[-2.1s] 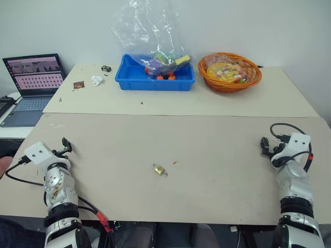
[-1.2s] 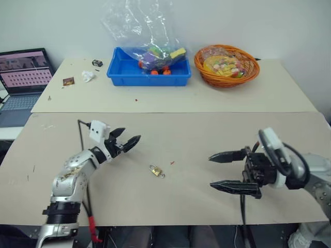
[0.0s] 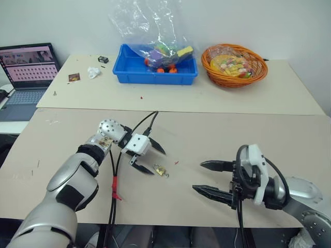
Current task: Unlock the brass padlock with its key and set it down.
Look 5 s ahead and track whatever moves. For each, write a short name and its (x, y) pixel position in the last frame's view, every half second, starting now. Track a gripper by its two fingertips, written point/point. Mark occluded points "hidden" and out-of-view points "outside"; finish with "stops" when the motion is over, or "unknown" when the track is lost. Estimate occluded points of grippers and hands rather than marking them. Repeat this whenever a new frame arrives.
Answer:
brass padlock: (160, 169) (159, 170) (159, 170) (172, 146) (160, 146) (161, 142) (163, 144) stops
small metal key: (167, 175) (166, 175) (166, 175) (181, 148) (168, 146) (170, 141) (172, 142) stops
left gripper: (154, 174)/(166, 154) (159, 180)/(172, 161) (161, 177)/(167, 169) (176, 150)/(179, 143) (164, 150)/(165, 142) (166, 145)/(166, 137) (169, 146)/(168, 138) stops
right gripper: (192, 187)/(200, 164) (194, 182)/(203, 160) (194, 181)/(202, 160) (193, 177)/(201, 155) (185, 162)/(197, 148) (178, 161)/(187, 148) (175, 159)/(180, 145) (172, 151)/(176, 144) (170, 148)/(173, 142) (167, 148)/(171, 140) (167, 145)/(170, 137)

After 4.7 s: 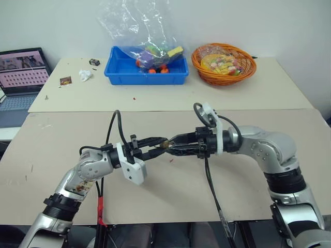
right gripper: (165, 150)/(169, 141) (168, 141)/(171, 135) (169, 142)/(172, 137) (170, 140)/(173, 138) (170, 143)/(172, 139) (170, 144)/(173, 140) (171, 144)/(173, 141) (171, 142)/(173, 141) (170, 139)/(171, 140) (168, 137)/(170, 138) (172, 137)/(174, 138)

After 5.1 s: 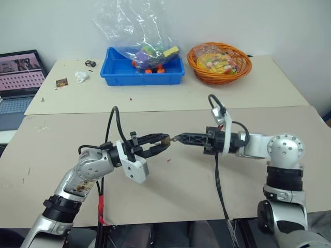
left gripper: (170, 144)/(169, 135) (171, 143)/(169, 134) (173, 145)/(172, 135) (170, 145)/(169, 136) (169, 144)/(168, 135) (165, 143)/(165, 134) (169, 145)/(168, 136) (168, 145)/(168, 136) (170, 145)/(168, 136) (170, 145)/(168, 136) (171, 151)/(167, 128)
right gripper: (174, 137)/(176, 138) (172, 141)/(174, 141) (174, 144)/(176, 143) (179, 150)/(182, 150) (167, 148)/(169, 147) (164, 144)/(168, 143) (167, 141)/(170, 141) (160, 142)/(165, 142) stops

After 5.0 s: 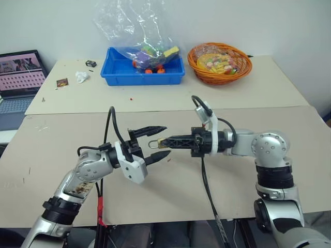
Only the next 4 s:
brass padlock: (158, 144) (170, 138) (168, 144) (169, 145) (171, 137) (175, 144) (178, 157) (180, 161) (180, 163)
small metal key: (170, 143) (181, 138) (179, 145) (180, 146) (182, 138) (186, 145) (188, 159) (188, 163) (188, 165)
left gripper: (171, 151)/(167, 128) (162, 146)/(159, 139) (167, 146)/(165, 144) (168, 146)/(166, 145) (167, 148)/(165, 146) (163, 155)/(161, 153) (153, 171)/(151, 169) (152, 172)/(151, 170) (154, 169)/(153, 167)
right gripper: (160, 142)/(163, 143) (172, 137)/(175, 138) (170, 145)/(173, 145) (171, 146)/(174, 146) (172, 137)/(175, 138) (176, 143)/(179, 145) (179, 156)/(181, 158) (186, 161)/(190, 159) (193, 165)/(201, 157)

